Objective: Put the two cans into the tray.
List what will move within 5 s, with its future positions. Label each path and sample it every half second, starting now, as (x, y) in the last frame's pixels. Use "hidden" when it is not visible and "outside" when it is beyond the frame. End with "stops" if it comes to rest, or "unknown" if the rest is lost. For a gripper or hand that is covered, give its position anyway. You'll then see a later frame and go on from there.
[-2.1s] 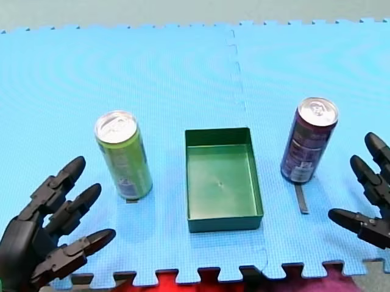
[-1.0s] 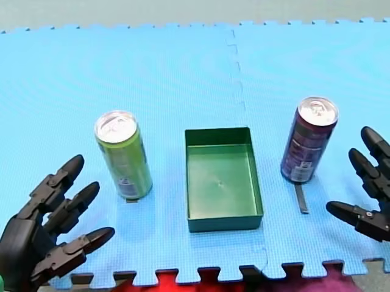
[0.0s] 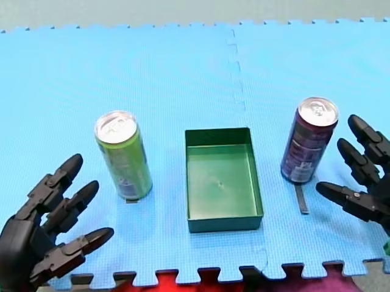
purple can: (308, 141) (308, 141) (308, 141) (308, 141) (308, 141) (308, 141) (308, 141) (308, 140) (307, 139) (307, 135) (308, 132)
robot's right hand: (329, 162) (327, 160) (323, 155) (316, 147) (307, 143) (303, 141) (301, 140) (298, 142) (296, 141) stops

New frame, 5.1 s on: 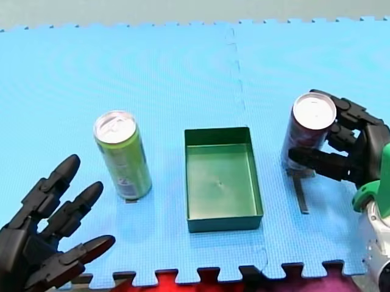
purple can: (308, 131) (305, 104) (288, 86) (256, 82) (229, 95) (218, 121) (217, 131) (220, 133) (224, 133) (229, 132) (234, 131)
robot's right hand: (295, 134) (290, 105) (279, 86) (237, 84) (211, 102) (205, 125) (206, 135) (209, 137) (213, 136) (218, 134) (223, 134)

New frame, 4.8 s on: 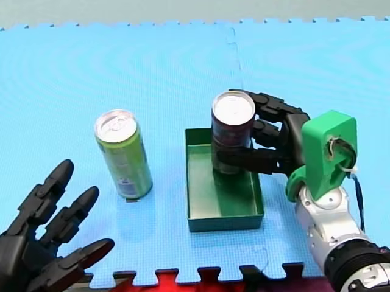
purple can: (232, 132) (236, 129) (238, 126) (235, 128) (233, 137) (235, 139) (236, 139) (235, 141) (233, 141) (231, 141) (232, 137)
robot's right hand: (220, 135) (226, 131) (227, 128) (224, 132) (223, 140) (223, 142) (223, 144) (223, 146) (230, 147) (230, 147) (236, 139)

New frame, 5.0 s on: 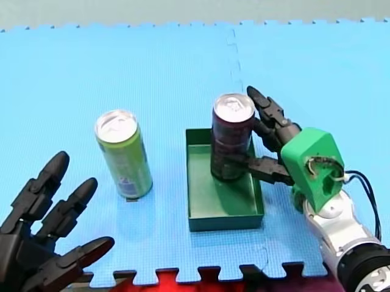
robot's left hand: (95, 204) (96, 202) (97, 201) (94, 201) (78, 196) (66, 179) (75, 171) (81, 168) (87, 167) (93, 165) (104, 160)
robot's right hand: (236, 138) (248, 137) (259, 133) (296, 130) (310, 136) (313, 142) (315, 144) stops

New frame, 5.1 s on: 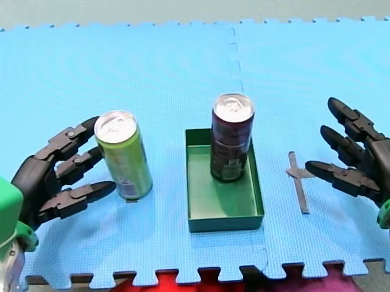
green can: (124, 155) (124, 155) (124, 155) (124, 155) (124, 155) (125, 155) (125, 154) (128, 155) (129, 155) (128, 151) (129, 143)
robot's left hand: (106, 159) (116, 156) (119, 155) (121, 155) (122, 155) (124, 152) (126, 152) (130, 155) (131, 156) (123, 148) (115, 134)
robot's right hand: (317, 145) (318, 144) (320, 144) (321, 144) (322, 145) (323, 145) (324, 144) (324, 142) stops

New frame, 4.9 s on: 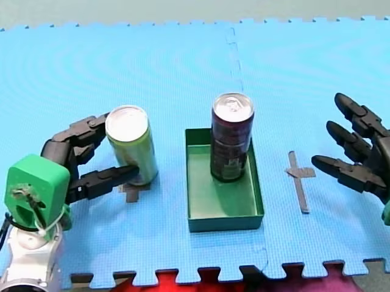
green can: (132, 145) (121, 140) (124, 141) (139, 144) (139, 171) (113, 203) (99, 208) (101, 204) (106, 205) (108, 203) (108, 203)
robot's left hand: (122, 137) (111, 135) (113, 135) (116, 128) (115, 113) (114, 112) (122, 113) (112, 148) (108, 156) (103, 182) (99, 153)

